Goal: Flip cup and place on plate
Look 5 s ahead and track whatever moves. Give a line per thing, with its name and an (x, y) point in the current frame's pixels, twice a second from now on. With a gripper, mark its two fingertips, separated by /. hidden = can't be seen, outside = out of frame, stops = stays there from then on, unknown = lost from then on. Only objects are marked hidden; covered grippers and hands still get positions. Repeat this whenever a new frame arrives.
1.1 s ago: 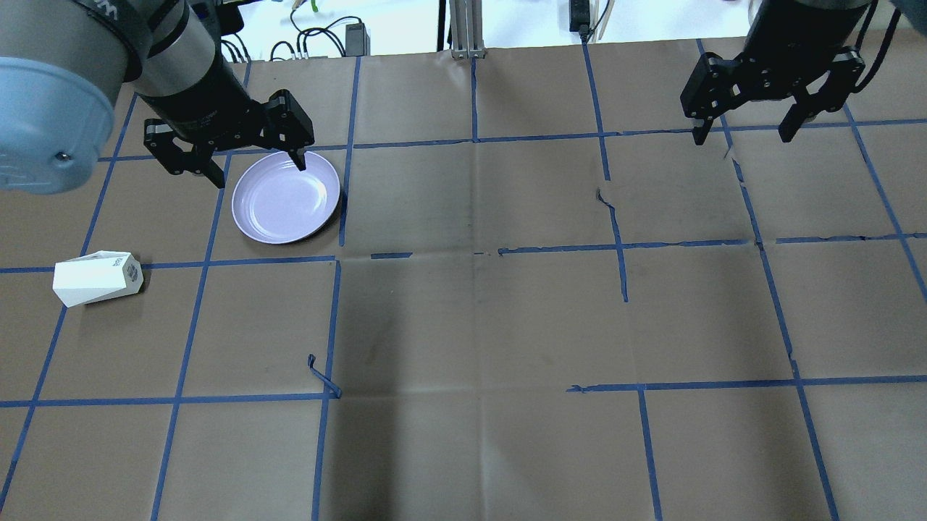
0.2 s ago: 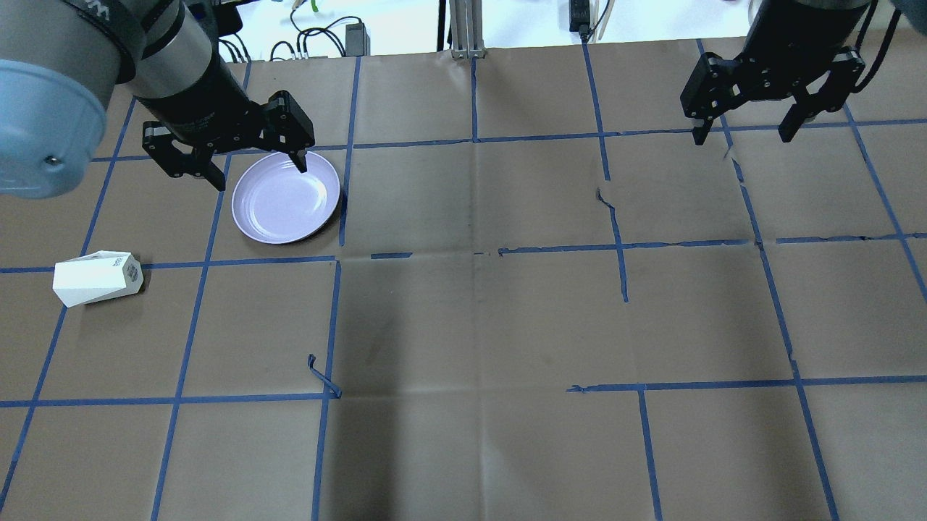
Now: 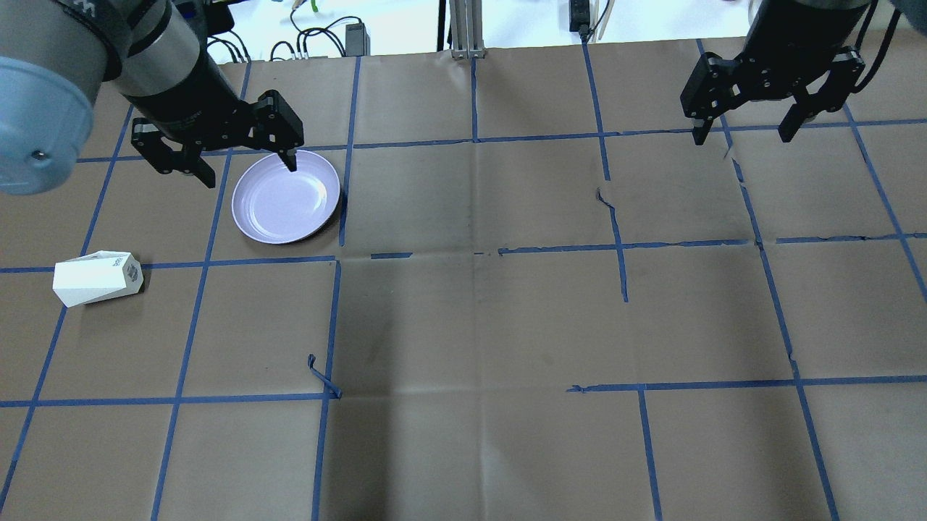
white faceted cup: (97, 278) (97, 278) (97, 278) (97, 278) (97, 278) (97, 278) (97, 277) (95, 274) (94, 271) (66, 254) (17, 221)
robot's left gripper: (216, 181)/(290, 165) (64, 174)/(136, 161) outside outside outside (20, 275)/(11, 262) (65, 288)/(45, 277) (75, 277)/(53, 263) (74, 263)/(71, 260) (44, 242)/(43, 241) outside

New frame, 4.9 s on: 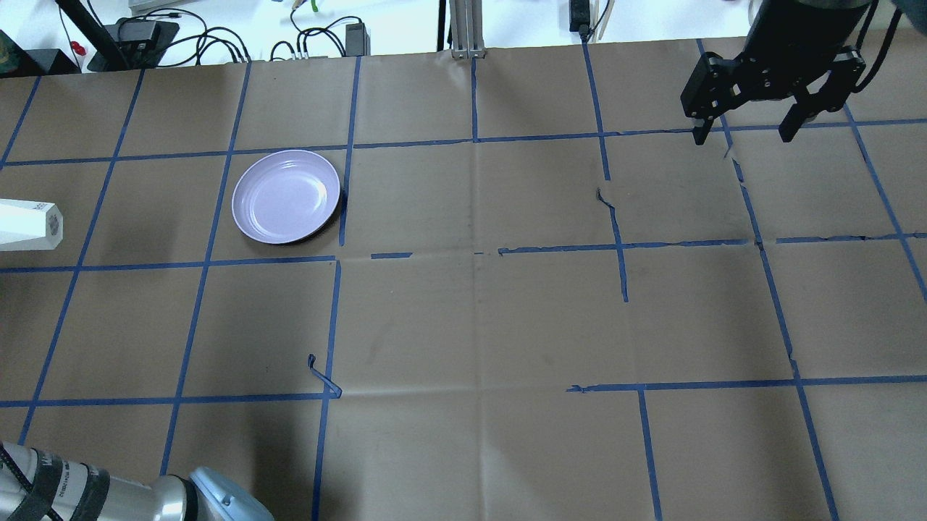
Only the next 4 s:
white faceted cup: (16, 226) (24, 198) (125, 151) (222, 115) (267, 158) (282, 187) (278, 195) stops
robot's left gripper: outside outside (118, 109)/(120, 108) (240, 96)/(243, 96) (284, 139)/(286, 139) (297, 169)/(300, 169) (290, 184)/(298, 184) (248, 171)/(290, 170) (246, 152)/(312, 144)

